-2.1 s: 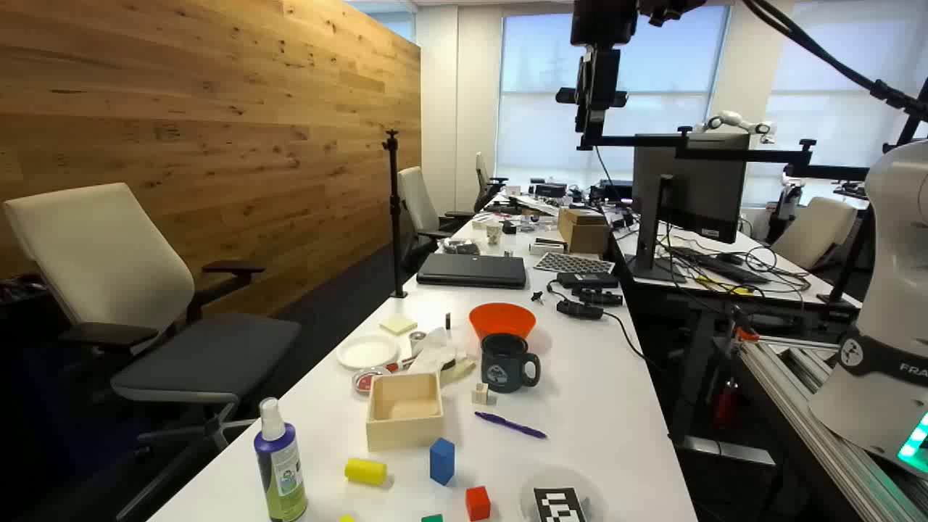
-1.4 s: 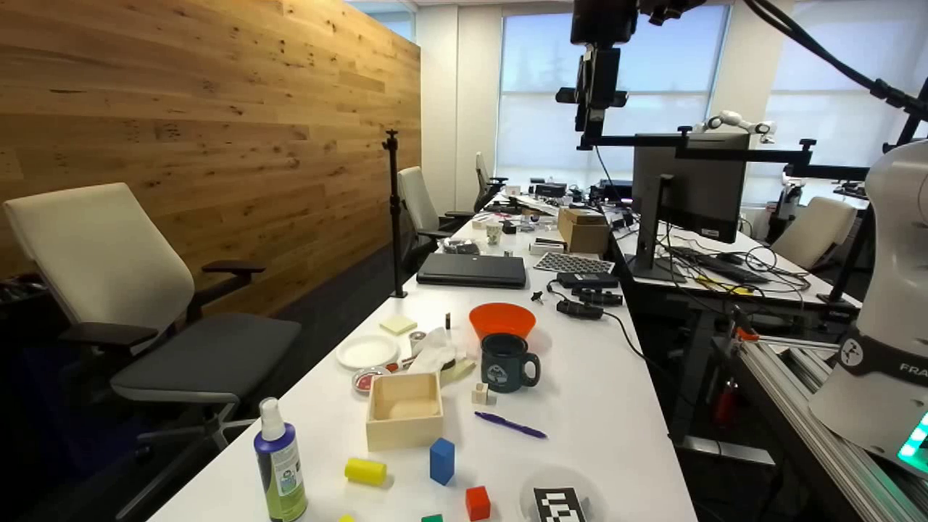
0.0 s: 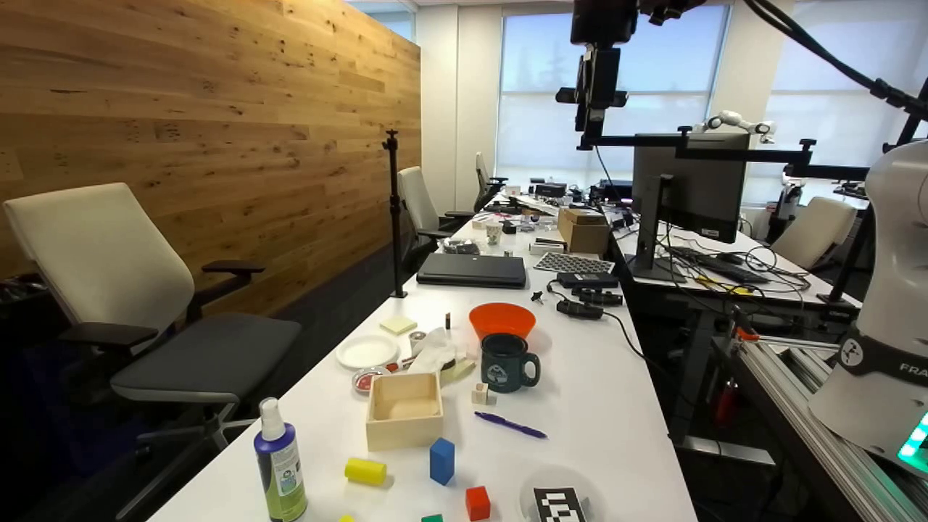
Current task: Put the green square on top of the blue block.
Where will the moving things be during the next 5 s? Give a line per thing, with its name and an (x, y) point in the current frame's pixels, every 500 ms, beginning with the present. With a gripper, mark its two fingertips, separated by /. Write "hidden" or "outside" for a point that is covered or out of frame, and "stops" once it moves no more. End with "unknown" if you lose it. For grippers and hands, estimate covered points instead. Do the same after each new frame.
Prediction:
gripper: (581, 131)/(590, 139) (581, 131)/(590, 139) (581, 131)/(590, 139) (565, 128)/(572, 136) (516, 116)/(527, 126) (478, 114)/(495, 126) (462, 114)/(486, 126) (454, 121)/(486, 133) (432, 152)/(461, 167) (419, 210)/(443, 231) (452, 263)/(484, 288)

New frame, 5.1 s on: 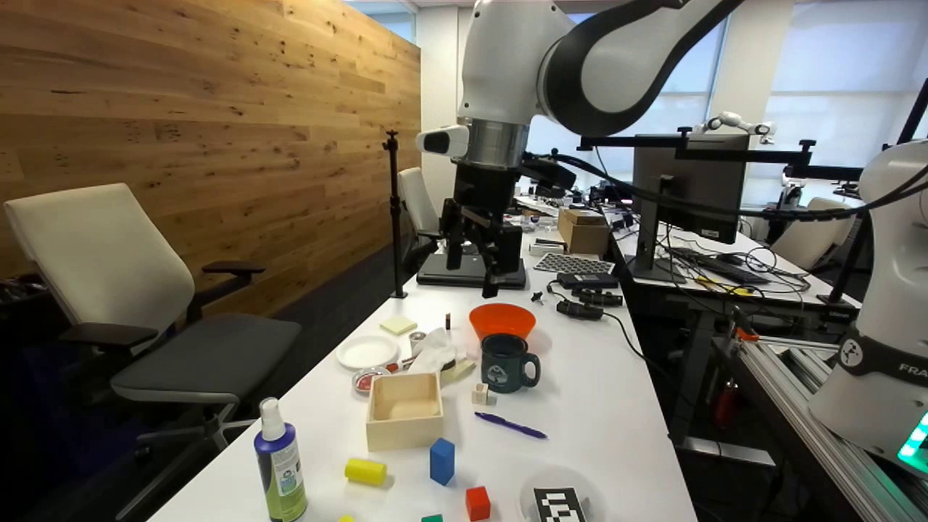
gripper: (453, 269)/(487, 295) (459, 290)/(499, 318) (452, 311)/(492, 340) (439, 351)/(481, 383) (425, 388)/(472, 419) (429, 417)/(479, 444) (426, 442)/(478, 467) (427, 466)/(476, 490) (426, 469)/(474, 493) (422, 490)/(469, 517) outside

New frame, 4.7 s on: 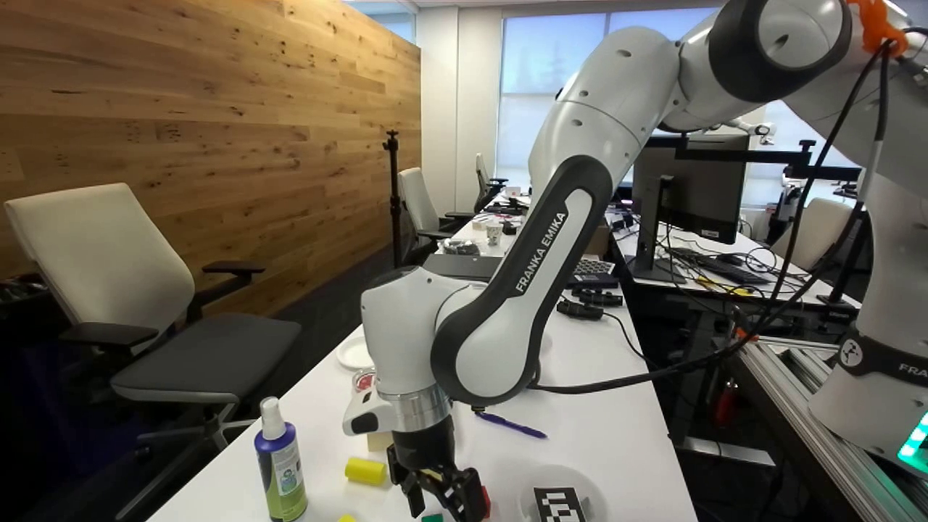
gripper: (421, 511)/outside outside outside outside outside outside (411, 520)/outside (413, 520)/outside outside outside (426, 520)/outside

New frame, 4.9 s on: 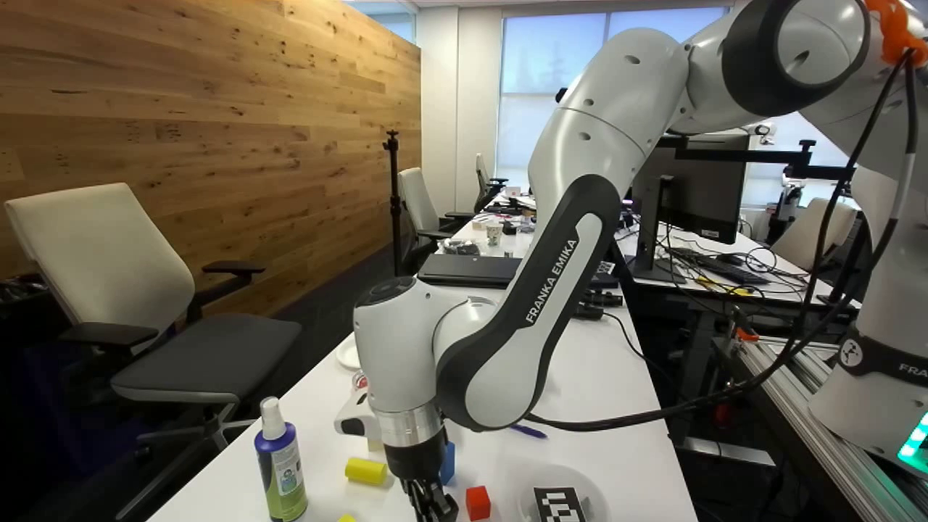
green cube: hidden hidden (422, 476) (419, 469) (428, 458) (439, 453) (451, 447) (450, 441) (441, 439) stops
gripper: outside (419, 495)/(430, 511) (415, 476)/(425, 491) (412, 463)/(421, 477) (420, 452)/(429, 467) (438, 445)/(446, 460) (447, 440)/(456, 455) (443, 435)/(452, 449) (432, 433)/(441, 448) stops

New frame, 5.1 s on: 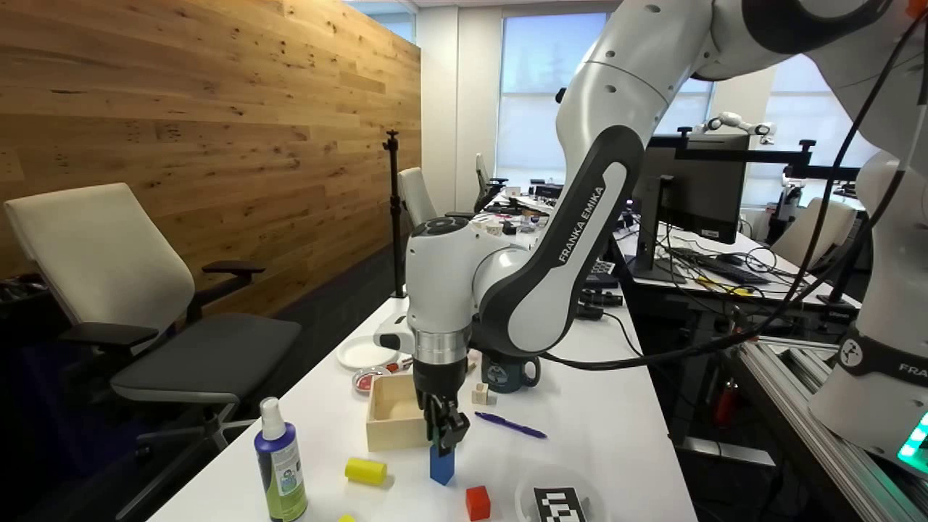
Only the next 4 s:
gripper: (434, 438)/(442, 452) (433, 439)/(442, 454) (427, 428)/(448, 460) (420, 422)/(445, 461) (407, 405)/(424, 446) (431, 392)/(438, 427) (484, 402)/(508, 425) (470, 392)/(480, 417) (494, 397)/(485, 426)

